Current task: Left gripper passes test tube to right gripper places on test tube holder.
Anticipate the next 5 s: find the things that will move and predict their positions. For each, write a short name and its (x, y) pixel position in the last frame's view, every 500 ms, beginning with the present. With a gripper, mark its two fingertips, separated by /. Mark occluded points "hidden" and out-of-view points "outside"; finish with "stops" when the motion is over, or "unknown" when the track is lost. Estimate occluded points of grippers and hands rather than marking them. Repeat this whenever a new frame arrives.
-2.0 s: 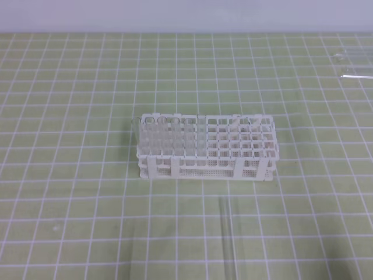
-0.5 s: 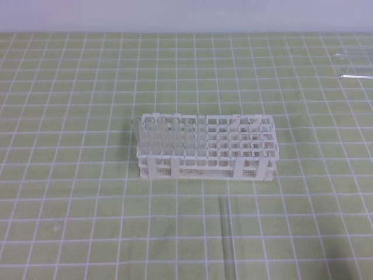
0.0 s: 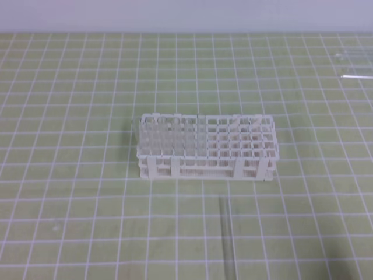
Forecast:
clear glass test tube: (227, 240) (227, 240) (227, 240) (227, 240) (227, 240) (227, 240) (227, 240) (228, 221) (228, 190) (221, 126) (198, 195)
left gripper: outside (26, 184)/(41, 201) (154, 219)/(178, 236) (194, 246)/(220, 255) (214, 262)/(239, 271) (216, 266)/(237, 273) (218, 270)/(236, 275) (220, 254)/(235, 259) (221, 225)/(235, 230) (192, 156)/(206, 170) (176, 214)/(185, 228)

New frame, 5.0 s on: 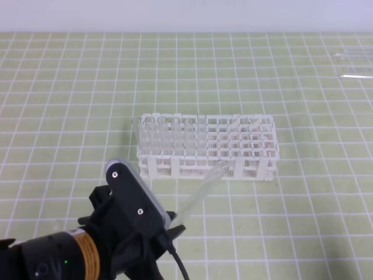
clear glass test tube: (198, 195) (214, 188) (226, 189) (239, 189) (265, 196) (276, 190) (289, 195) (310, 199) (318, 194) (316, 197) (316, 200)
left gripper: (176, 214)/(185, 228) (194, 208)/(203, 222) (207, 208)/(217, 222) (220, 208)/(230, 223) (248, 214)/(259, 230) (263, 212)/(275, 228) (276, 219)/(288, 235) (296, 222)/(307, 238) (303, 217)/(314, 234) (302, 219)/(313, 235) (294, 208)/(311, 235)
right gripper: outside outside outside outside (364, 178)/(372, 140) (315, 178)/(331, 139) (300, 175)/(317, 133) (297, 182)/(311, 142) (298, 182)/(307, 153) (300, 176)/(307, 157) (300, 175)/(306, 159)

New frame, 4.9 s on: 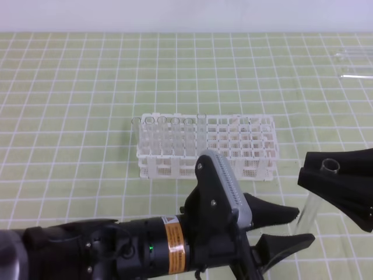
clear glass test tube: (315, 201) (317, 198) (319, 195) (319, 195) (319, 195) (321, 190) (316, 157) (281, 109) (233, 105) (214, 121) (213, 127)
left gripper: (299, 211)/(315, 237) (276, 194)/(297, 227) (101, 170)/(122, 185) outside outside outside outside outside outside outside outside
right gripper: (300, 177)/(305, 160) (303, 167)/(310, 153) (305, 163)/(312, 149) (305, 163)/(312, 149) (305, 163)/(312, 149) (307, 157)/(316, 144) (301, 121)/(312, 110) (268, 70)/(281, 63) (224, 63)/(237, 58) (201, 84)/(213, 78) (199, 92)/(210, 86)

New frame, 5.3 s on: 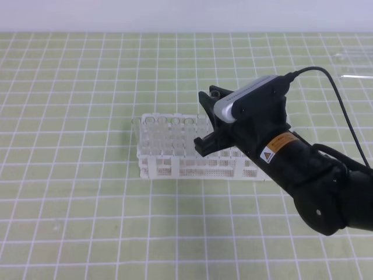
clear glass test tube: (214, 128) (214, 131) (214, 135) (214, 135) (215, 134) (216, 133) (218, 137) (219, 142) stops
right gripper: (200, 94)/(211, 89) (199, 98)/(210, 92) (199, 103)/(210, 96) (199, 103)/(210, 97) (201, 102)/(211, 96) (202, 100)/(213, 94) (206, 106)/(217, 100) (205, 102)/(223, 93) outside outside outside

